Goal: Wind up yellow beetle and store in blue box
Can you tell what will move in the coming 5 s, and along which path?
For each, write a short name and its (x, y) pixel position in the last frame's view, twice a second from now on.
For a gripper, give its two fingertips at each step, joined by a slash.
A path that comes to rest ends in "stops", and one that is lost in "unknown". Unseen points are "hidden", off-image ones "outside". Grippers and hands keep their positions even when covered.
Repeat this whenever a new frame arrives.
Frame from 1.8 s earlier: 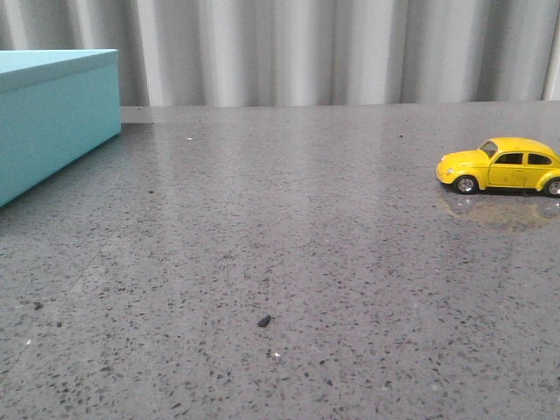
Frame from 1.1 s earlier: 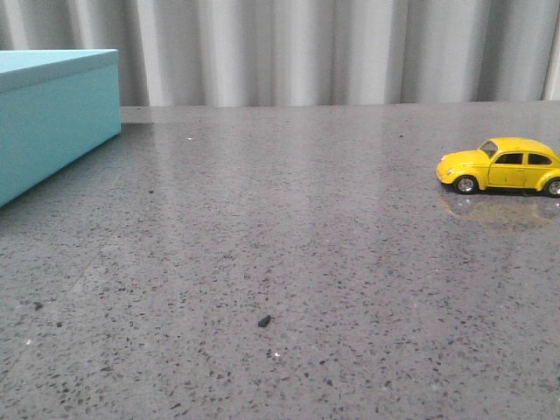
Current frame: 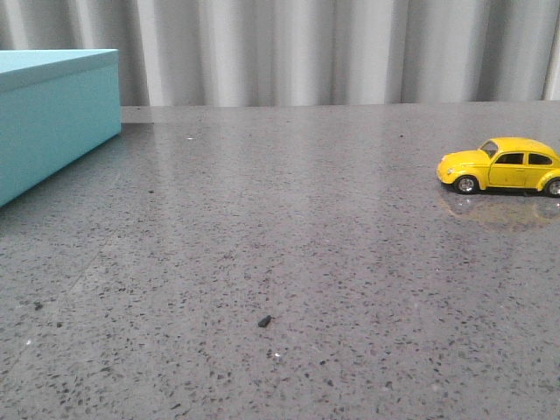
yellow toy beetle car: (505, 166) (505, 166) (505, 166) (505, 166) (505, 166) (505, 166) (505, 166) (508, 166) (523, 167) (537, 167) (546, 167)
robot's right gripper: outside outside outside outside outside outside (542, 72)/(542, 72) (486, 100)/(486, 100) (469, 132)/(469, 132) (477, 139)/(477, 139) (525, 143)/(525, 143)

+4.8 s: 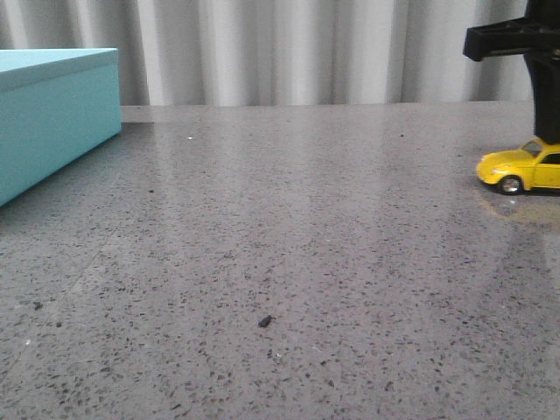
yellow toy beetle car: (546, 167) hidden hidden hidden (274, 161) (262, 161) (246, 161) (234, 161) stops
robot's right gripper: (505, 142)/(505, 142) outside outside (556, 47)/(556, 47) (520, 41)/(520, 41) (510, 38)/(510, 38) outside outside outside outside outside

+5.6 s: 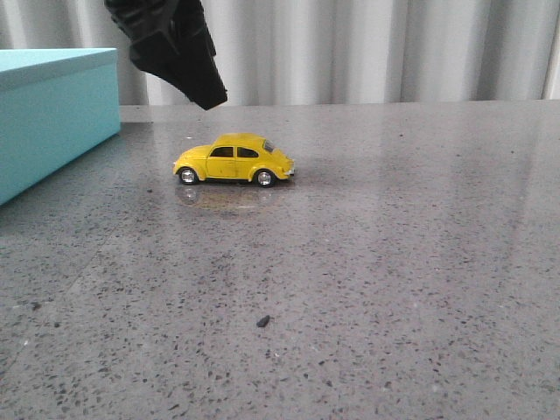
yellow toy beetle car: (234, 161) (234, 161) (234, 161) (234, 161) (234, 161) (238, 160) (240, 102) (241, 44) hidden hidden hidden
robot's left gripper: (211, 64)/(219, 92) (234, 79)/(249, 107) (231, 113)/(237, 151) (231, 132)/(232, 174) (240, 133)/(239, 175) (241, 142)/(241, 164) (247, 108)/(247, 127) outside outside outside outside/(14, 119)

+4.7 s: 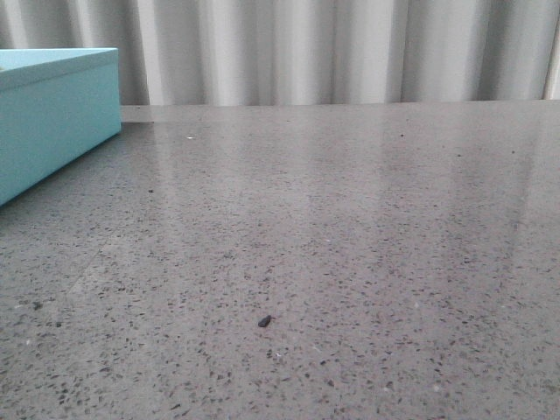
robot's left gripper: outside/(7, 91) outside/(16, 119) outside/(10, 98) outside outside outside outside outside outside outside outside

